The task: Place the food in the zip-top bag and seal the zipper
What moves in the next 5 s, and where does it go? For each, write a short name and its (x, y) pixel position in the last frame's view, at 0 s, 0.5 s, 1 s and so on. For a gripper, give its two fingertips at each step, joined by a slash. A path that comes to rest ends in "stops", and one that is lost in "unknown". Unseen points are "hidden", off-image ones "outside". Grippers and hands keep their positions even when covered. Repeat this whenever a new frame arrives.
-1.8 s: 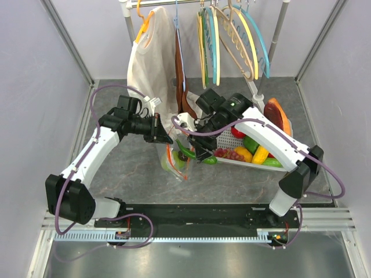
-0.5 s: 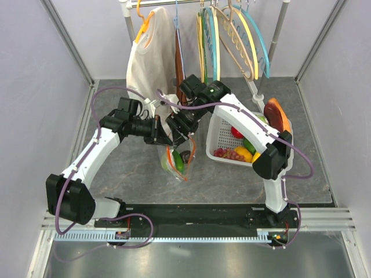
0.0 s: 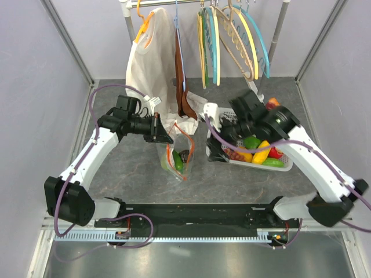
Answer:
red apple: hidden (238, 131) (238, 131) (238, 131) (237, 131) (234, 132) (202, 138) (182, 144) (182, 145) (178, 142) (178, 142)
robot's right gripper: (208, 158)/(213, 139) (234, 155)/(243, 147) (237, 139)/(247, 125) (236, 138)/(243, 121) (235, 141)/(242, 125) (232, 139)/(239, 126) (215, 158)/(218, 142) (180, 157)/(182, 141) (180, 154)/(186, 134) (211, 156)/(218, 137) (234, 156)/(242, 143)

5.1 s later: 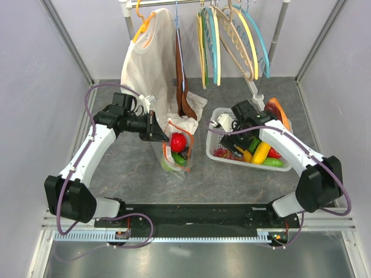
long green chili pepper: (177, 158) (177, 158) (177, 158) (177, 160) (175, 163) (175, 163) (174, 162) (171, 160) (165, 157) stops
red apple: (178, 142) (178, 142) (178, 142) (176, 144) (173, 146) stops
bunch of red grapes: (228, 154) (228, 154) (232, 148) (236, 139) (230, 133) (209, 132) (184, 144) (179, 155) (180, 156) (180, 160) (180, 161)
pale green cabbage: (170, 163) (170, 163) (170, 163) (168, 164) (164, 166) (164, 166) (164, 163) (162, 156) (158, 161) stops
robot's right gripper: (235, 156)/(242, 143) (231, 156)/(236, 145) (234, 146)/(235, 144) (239, 136)/(239, 136) (232, 127)/(232, 127) (212, 120)/(212, 120) (181, 135)/(181, 135) (173, 149)/(173, 149) (174, 142)/(179, 126) (216, 144)/(224, 125) (259, 154)/(266, 137)

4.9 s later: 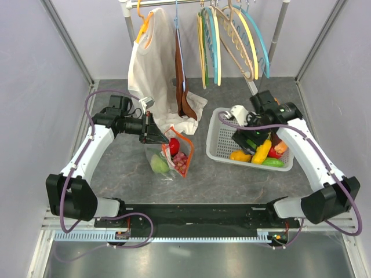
long yellow squash: (261, 152) (260, 153) hidden hidden hidden hidden (217, 125) (192, 143) (184, 151) (179, 146) (176, 145)
orange mango: (240, 156) (240, 156) (240, 156) (240, 156) (238, 155) (232, 152) (223, 152) stops
white cauliflower: hidden (256, 126) (256, 126) (256, 126) (251, 126) (235, 129) (232, 134) stops
green bell pepper: (252, 144) hidden (250, 142) (250, 142) (250, 144) (248, 151) (243, 151) stops
robot's right gripper: (245, 153)/(255, 137) (270, 145)/(263, 125) (273, 164)/(260, 148) (267, 160)/(254, 145) (267, 163)/(255, 150) (256, 136)/(250, 128) (218, 130)/(218, 119) (185, 147)/(188, 143) (177, 152)/(182, 149) (172, 144)/(178, 142) (166, 142)/(180, 138)

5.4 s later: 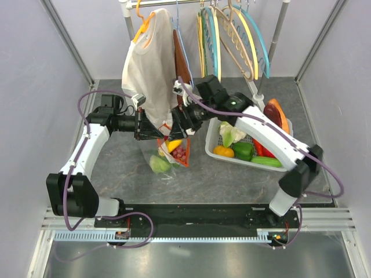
clear zip-top bag with orange zipper: (165, 151) (165, 151) (165, 153) (161, 157) (163, 158) (163, 158) (172, 150) (170, 158) (169, 164) stops
long green chili pepper: (166, 160) (166, 160) (166, 162) (162, 167) (163, 166) (162, 168) hidden (162, 173) (162, 174) stops
red apple: (167, 143) (166, 143) (166, 144) (160, 150) (162, 149) (161, 150) (163, 143) (160, 156) (158, 162) stops
bunch of red grapes: (179, 153) (179, 154) (178, 156) (176, 158) (177, 159) (178, 159) (191, 153) (189, 157) (188, 160) stops
long yellow squash: (170, 146) (168, 147) (166, 149) (164, 154) (166, 154) (166, 156) (176, 149) (174, 158) (173, 163) stops
pale green cabbage: (159, 164) (159, 164) (159, 165) (155, 170) (156, 170) (157, 171) (174, 155) (168, 166) (165, 174) (164, 176) (163, 177)
robot's left gripper: (164, 136)/(164, 136) (163, 136)/(163, 136) (162, 140)/(162, 140) (162, 143)/(162, 143) (162, 143)/(162, 143) (161, 143)/(162, 142) (144, 125)/(148, 135) (156, 145)/(157, 157) (162, 150)/(162, 150) stops
robot's right gripper: (170, 138)/(180, 129) (192, 157)/(197, 151) (181, 135)/(188, 125) (171, 141)/(177, 130) (166, 139)/(171, 129) (168, 135)/(168, 135) (168, 135)/(168, 135) (165, 145)/(165, 145) (164, 146)/(164, 146) (192, 147)/(196, 132) (197, 158)/(199, 148)

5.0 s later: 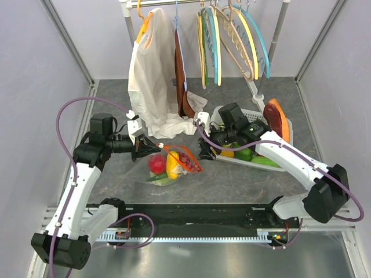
clear zip-top bag with orange zipper: (167, 166) (167, 166) (167, 166) (180, 155) (178, 160) (176, 162) (173, 163) stops
long green chili pepper: (160, 176) (160, 176) (160, 176) hidden (173, 180) stops
red apple: (157, 164) (157, 164) (157, 164) (174, 140) (161, 165) (157, 172) (154, 172) stops
long yellow squash: (172, 165) (172, 165) (173, 165) (179, 154) (172, 167) (169, 167) (166, 164) stops
pale green cabbage: (163, 177) (163, 177) (163, 177) (193, 154) (182, 171) (179, 176) stops
small dark round fruit: hidden hidden hidden (190, 147) (189, 157) (187, 158) (184, 156) (184, 156) (184, 156) (184, 156) hidden
robot's right gripper: (197, 158)/(200, 148) (191, 162)/(193, 154) (191, 157)/(191, 157) (188, 140)/(188, 140) (199, 143)/(199, 143) (196, 145)/(199, 129) (164, 137)/(165, 113) (155, 147)/(156, 130) (159, 149)/(160, 138) (157, 145)/(157, 140) (160, 145)/(160, 144)

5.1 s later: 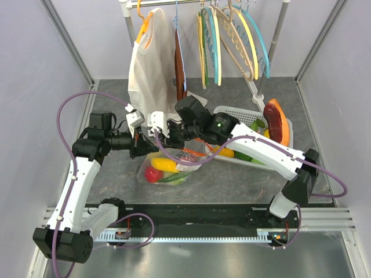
clear zip-top bag with orange zipper: (173, 163) (172, 162) (170, 161) (170, 158) (170, 156) (171, 155) (166, 155) (157, 157) (161, 165) (167, 167) (161, 162)
long green chili pepper: (173, 177) (173, 177) (171, 175) (171, 172) (171, 169) (171, 169) (164, 169) (151, 170) (153, 173) (164, 173) (163, 172)
red apple: (154, 173) (153, 173) (151, 172) (152, 166) (152, 163) (152, 162) (148, 159) (143, 153) (148, 152) (151, 157) (144, 178)
bunch of red grapes: (188, 160) (187, 159) (185, 157) (185, 155) (184, 154) (183, 153) (176, 156) (163, 161) (164, 168) (176, 171) (171, 156)
long yellow squash: (165, 164) (165, 164) (164, 163) (164, 159) (164, 156) (163, 156) (158, 155) (151, 153) (161, 157) (170, 159) (156, 158)
pale green cabbage: (176, 176) (175, 176) (173, 175) (173, 171) (172, 169) (173, 169) (165, 169) (154, 171) (154, 172) (161, 174) (162, 172)
robot's left gripper: (159, 149)/(159, 149) (158, 148)/(158, 148) (158, 146)/(158, 146) (156, 142)/(156, 142) (154, 139)/(154, 139) (154, 138)/(154, 138) (150, 138)/(150, 138) (145, 134)/(145, 134) (166, 142)/(166, 142) (191, 151)/(191, 151) (161, 149)/(161, 149)
robot's right gripper: (160, 145)/(160, 144) (167, 144)/(167, 144) (181, 145)/(181, 144) (197, 147)/(197, 147) (210, 150)/(210, 149) (217, 152)/(217, 151) (211, 158)/(211, 158) (188, 182)/(188, 182) (182, 192)/(180, 178) (195, 189)/(193, 172) (201, 183)/(200, 165)

